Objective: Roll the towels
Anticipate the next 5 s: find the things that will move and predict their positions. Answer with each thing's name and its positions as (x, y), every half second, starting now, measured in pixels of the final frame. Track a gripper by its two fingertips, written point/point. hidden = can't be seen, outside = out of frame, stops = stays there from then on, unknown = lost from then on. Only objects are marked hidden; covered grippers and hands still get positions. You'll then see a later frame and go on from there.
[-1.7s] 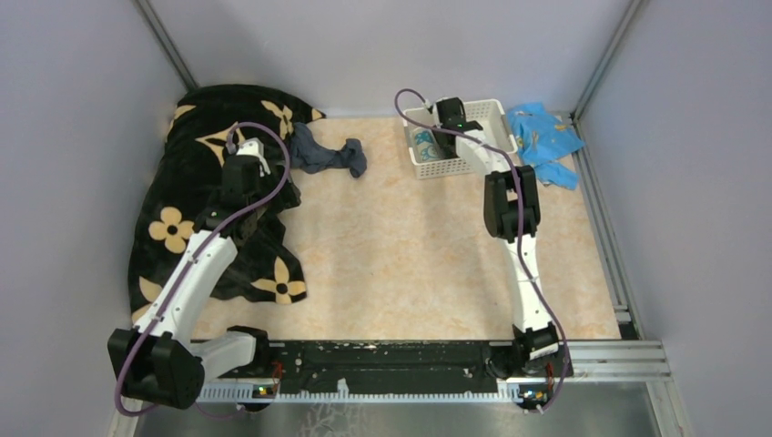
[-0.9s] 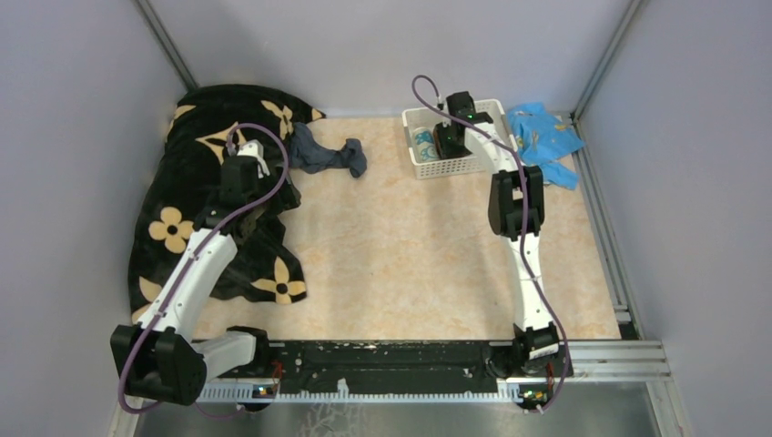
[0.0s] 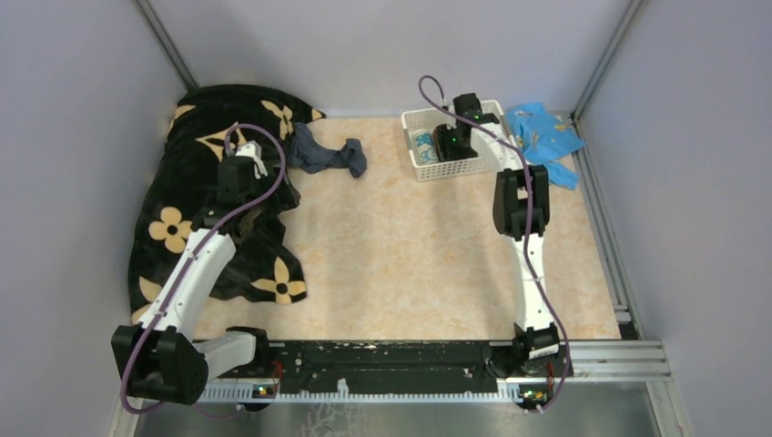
dark blue-grey towel: (324, 152) (324, 152) (324, 152) (335, 160) (352, 174) (370, 187) (382, 196) (389, 200) (405, 208) (423, 228) (434, 240)
robot's left gripper: (271, 203)/(297, 195) (271, 203)/(297, 195) (276, 204)/(301, 196) (308, 197)/(331, 189) (338, 154)/(357, 149) (389, 175)/(391, 175) (410, 209)/(431, 213) (347, 183)/(370, 180) (354, 175)/(374, 173) (393, 238)/(411, 237) (350, 240)/(373, 238)
robot's right gripper: (442, 165)/(458, 162) (444, 159)/(464, 155) (450, 154)/(472, 151) (446, 198)/(475, 196) (449, 215)/(476, 211) (448, 215)/(476, 211) (451, 217)/(479, 214) (424, 223)/(447, 220) (432, 233)/(455, 237) (493, 234)/(514, 252) (487, 228)/(508, 242)

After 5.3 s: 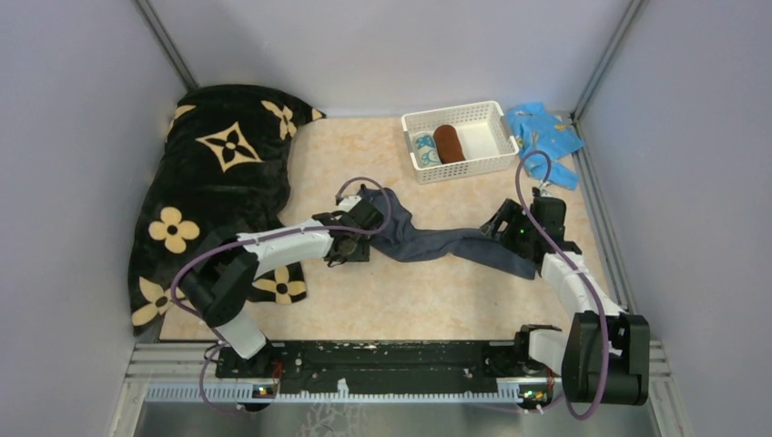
dark blue-grey towel: (435, 240) (435, 240) (435, 240) (419, 235) (417, 235) (416, 234) (416, 200) (416, 165) (416, 173) (413, 203) (413, 205)
robot's left gripper: (336, 255)/(359, 255) (334, 248)/(348, 247) (332, 243)/(333, 243) (310, 221)/(310, 221) (302, 218)/(302, 218) (300, 216)/(300, 216) (297, 214)/(297, 214) (293, 167)/(293, 167) (294, 176)/(294, 176) (305, 237)/(305, 237) (301, 233)/(301, 233)
robot's right gripper: (482, 228)/(503, 241) (482, 228)/(503, 240) (482, 228)/(503, 240) (501, 220)/(524, 234) (526, 226)/(541, 238) (527, 232)/(537, 240) (525, 234)/(534, 242) (545, 197)/(546, 197) (555, 186)/(559, 192) (530, 229)/(540, 241) (536, 209)/(545, 224)

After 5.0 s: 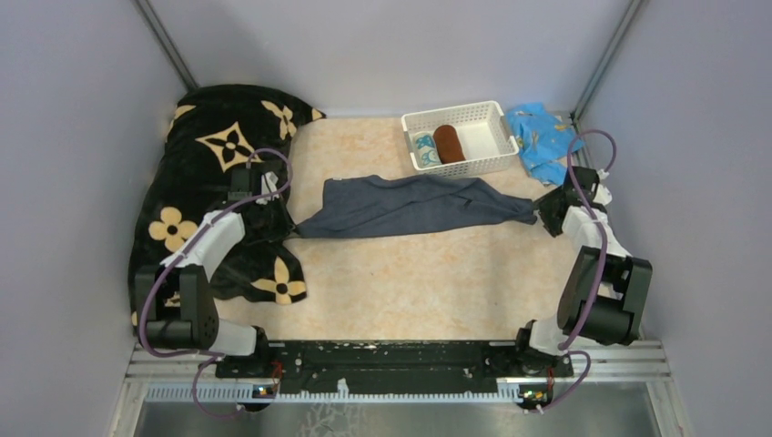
dark blue-grey towel: (413, 205) (412, 207) (411, 209) (410, 209) (410, 209) (410, 209) (409, 209) (409, 210) (422, 201) (429, 201) (431, 208)
robot's left gripper: (301, 234)/(301, 234) (296, 232)/(296, 232) (292, 230)/(292, 230) (291, 230)/(291, 230) (290, 229)/(290, 229) (289, 229)/(289, 229) (289, 229)/(289, 229) (289, 229)/(289, 229) (280, 186)/(280, 186) (250, 170)/(250, 170) (273, 195)/(273, 195)
robot's right gripper: (536, 209)/(546, 224) (523, 217)/(533, 230) (533, 247)/(538, 253) (526, 240)/(533, 248) (528, 229)/(535, 238) (529, 235)/(533, 239) (529, 235)/(532, 239) (527, 235)/(528, 236) (566, 189)/(566, 190) (599, 181)/(599, 182) (586, 194)/(586, 194)

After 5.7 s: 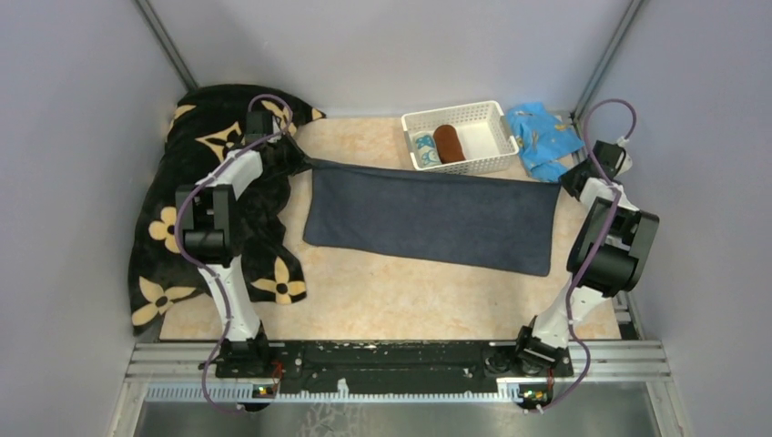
dark blue-grey towel: (433, 217) (433, 219) (433, 226) (431, 229) (431, 233) (430, 236) stops
robot's left gripper: (316, 164)/(316, 164) (317, 172)/(317, 172) (315, 196)/(315, 196) (312, 220)/(312, 220) (305, 222)/(305, 222) (304, 226)/(304, 226) (302, 232)/(302, 232) (300, 237)/(300, 236) stops
robot's right gripper: (564, 183)/(564, 183) (560, 193)/(560, 194) (566, 237)/(566, 237) (561, 251)/(561, 252) (567, 262)/(567, 263) (568, 264)/(568, 264) (563, 276)/(563, 276) (558, 284)/(559, 284) (562, 277)/(562, 277) (566, 271)/(566, 272) (556, 285)/(556, 286)

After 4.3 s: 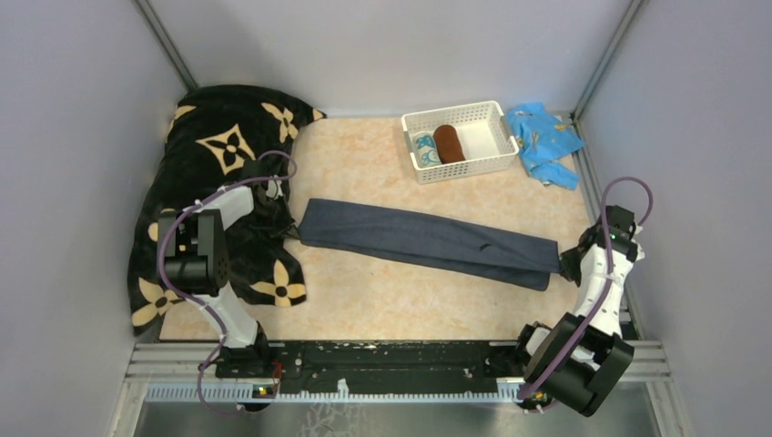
dark blue-grey towel: (429, 240) (429, 241) (429, 242) (428, 243) (429, 236) (431, 228) stops
robot's left gripper: (298, 237)/(298, 237) (297, 237)/(297, 237) (295, 237)/(298, 236) (289, 231)/(301, 225) (323, 200)/(330, 198) stops
robot's right gripper: (564, 274)/(565, 274) (560, 282)/(561, 283) (549, 279)/(557, 292) (550, 238)/(565, 260) (530, 222)/(543, 241) (537, 207)/(548, 225) (485, 193)/(504, 201) (405, 216)/(415, 205) (387, 239)/(389, 228) (384, 240)/(385, 233) (382, 235)/(382, 234)

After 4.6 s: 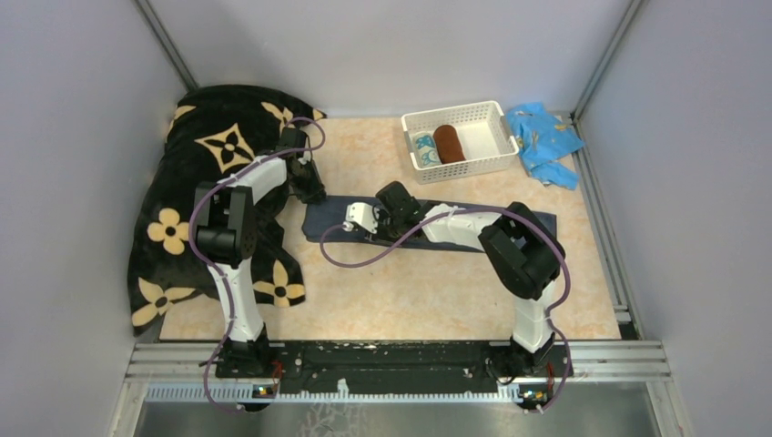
robot's left gripper: (320, 202)/(327, 199) (320, 202)/(327, 199) (320, 202)/(327, 199) (320, 202)/(329, 199) (312, 218)/(325, 214) (319, 234)/(329, 231) (314, 243)/(324, 239) (313, 235)/(328, 230) (294, 220)/(311, 217) (285, 216)/(303, 214) (283, 215)/(301, 213)
robot's right gripper: (384, 239)/(385, 231) (382, 237)/(382, 236) (383, 245)/(383, 244) (382, 252)/(383, 246) (424, 219)/(440, 210) (478, 231)/(496, 237) (507, 234)/(524, 246) (524, 226)/(543, 238) (544, 233)/(562, 243) (544, 222)/(561, 225) (548, 223)/(562, 226)

